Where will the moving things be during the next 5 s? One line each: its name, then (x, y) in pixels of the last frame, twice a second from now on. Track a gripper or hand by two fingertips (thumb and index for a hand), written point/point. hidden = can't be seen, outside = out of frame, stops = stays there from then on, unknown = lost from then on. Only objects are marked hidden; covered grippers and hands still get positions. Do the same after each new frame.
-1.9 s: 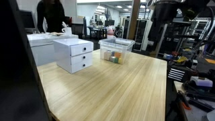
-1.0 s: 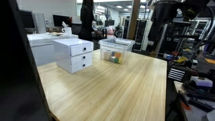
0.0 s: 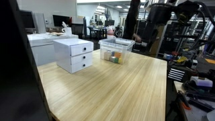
human hand: (140, 39)/(141, 42) (163, 41)/(163, 45) (191, 47)/(190, 50) outside outside outside outside (204, 67)/(206, 70) (204, 67)/(206, 71) outside (207, 75)/(209, 79)
gripper: (147, 51)/(142, 53) (136, 50)/(130, 52) (126, 48)/(120, 49) (114, 47)/(107, 49) (104, 47)/(95, 48) (96, 49)/(87, 51) (90, 51)/(83, 52) (86, 53)/(84, 53) (86, 53)/(85, 54) (89, 50)/(82, 52) (86, 51)/(84, 51)

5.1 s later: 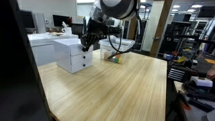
white drawer with black knob: (74, 46) (79, 49) (85, 51) (89, 56) (99, 71) stops
gripper: (86, 51)/(84, 51) (90, 52)/(88, 52) (101, 56)/(100, 57) (108, 58)/(106, 60) (112, 48)/(105, 50) (113, 43)/(105, 44) (117, 51)/(113, 54) (119, 61)/(119, 67) (114, 64)/(121, 72) (113, 66)/(121, 75) (112, 66)/(122, 75)

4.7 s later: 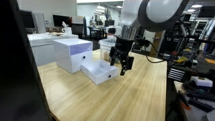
white drawer with black knob: (99, 71) (99, 71) (99, 71) (97, 71) (95, 71) (94, 71) (94, 71) (96, 71) (98, 70) (100, 68) (105, 63)
gripper: (112, 66)/(121, 75) (113, 67)/(123, 76) (113, 68)/(123, 76) (106, 72)/(114, 79) (103, 71)/(111, 79) (102, 70)/(110, 78) (103, 68)/(110, 76) (108, 73)/(111, 77) (108, 76)/(109, 76) (109, 76)/(109, 76) (115, 68)/(116, 68)

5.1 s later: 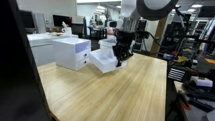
white drawer with black knob: (108, 61) (110, 54) (107, 54) (104, 55) (101, 54) (101, 53) (101, 53) (101, 53) (99, 52) (98, 52) (98, 52)
gripper: (118, 66)/(119, 66) (123, 58)/(124, 58) (121, 54)/(121, 54) (119, 56)/(120, 57) (116, 55)/(117, 55) (116, 55)/(117, 55) (116, 55)/(117, 55) (116, 55)/(117, 55) (115, 54)/(115, 54) (114, 54)/(114, 54) (113, 55)/(114, 55)

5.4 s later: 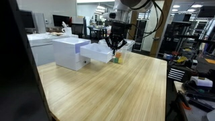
white drawer with black knob: (97, 52) (85, 50) (76, 48) (76, 46) (76, 45) (82, 45) (90, 45) (95, 45) (100, 45) (105, 46) (112, 48)
small white drawer cabinet: (72, 53) (67, 52) (63, 51) (63, 50) (63, 49) (65, 49) (69, 50) (72, 51) (77, 52) (81, 53) (88, 55)
gripper: (113, 55)/(113, 55) (100, 53)/(101, 54) (90, 50)/(91, 50) (89, 47)/(89, 47) (87, 46)/(88, 46) (93, 45)/(93, 45) (101, 45)/(101, 45) (105, 45)/(105, 45) (110, 45)/(110, 45) (116, 46)/(117, 45) (124, 47)/(125, 46)

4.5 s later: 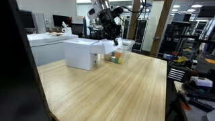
white drawer with black knob: (105, 46) (112, 48) (118, 49) (119, 50) (120, 51) (120, 52) (120, 52) (122, 52) (124, 52) (127, 51) (131, 51)
small white drawer cabinet: (81, 53) (88, 55) (95, 57) (95, 57) (95, 57) (95, 57) (95, 57) (96, 58) (98, 58) (100, 58) (103, 59)
gripper: (117, 46)/(117, 45) (124, 47)/(125, 47) (130, 48)/(131, 48) (131, 50)/(132, 49) (133, 51)/(133, 51) (134, 51)/(135, 51) (135, 52)/(136, 51) (135, 52)/(136, 51) (138, 50)/(139, 50) (141, 50)/(142, 50) (146, 50)/(147, 49)

